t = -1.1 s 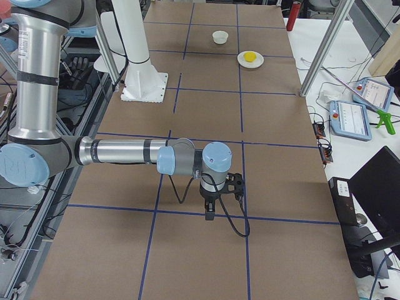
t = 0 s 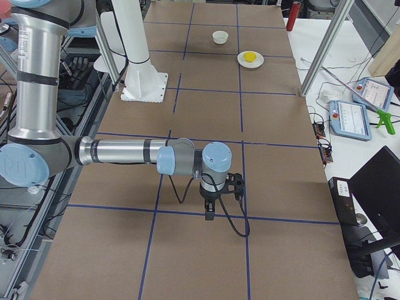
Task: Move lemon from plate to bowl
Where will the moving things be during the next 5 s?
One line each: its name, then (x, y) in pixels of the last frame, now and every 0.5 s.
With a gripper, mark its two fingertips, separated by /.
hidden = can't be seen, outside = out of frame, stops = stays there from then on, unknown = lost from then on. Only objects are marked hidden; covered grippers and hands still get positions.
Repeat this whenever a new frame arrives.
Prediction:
yellow lemon: (250, 57) (250, 57) (250, 57) (250, 57) (250, 57) (250, 57) (253, 53) (257, 48) (247, 37) (237, 26) (229, 25)
right gripper: outside (241, 11)/(241, 8) (245, 26)/(245, 22) (250, 43)/(250, 38) (252, 55)/(252, 51) (250, 59)/(250, 55) (252, 57)/(252, 53) (257, 52)/(256, 47) (248, 41)/(247, 36) (238, 29)/(237, 25) (229, 28)/(229, 24)

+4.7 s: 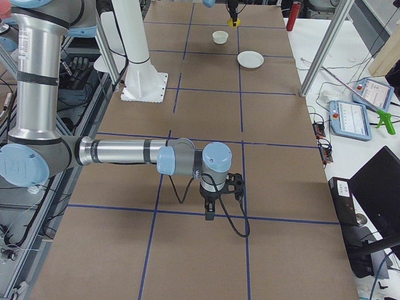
yellow lemon: (234, 22) (227, 26) (224, 29) (223, 33) stops
right gripper: (234, 26)/(234, 22) (227, 29)/(227, 25) (225, 31)/(224, 27) (224, 33)/(223, 29) (223, 34)/(222, 30) outside outside outside outside outside outside

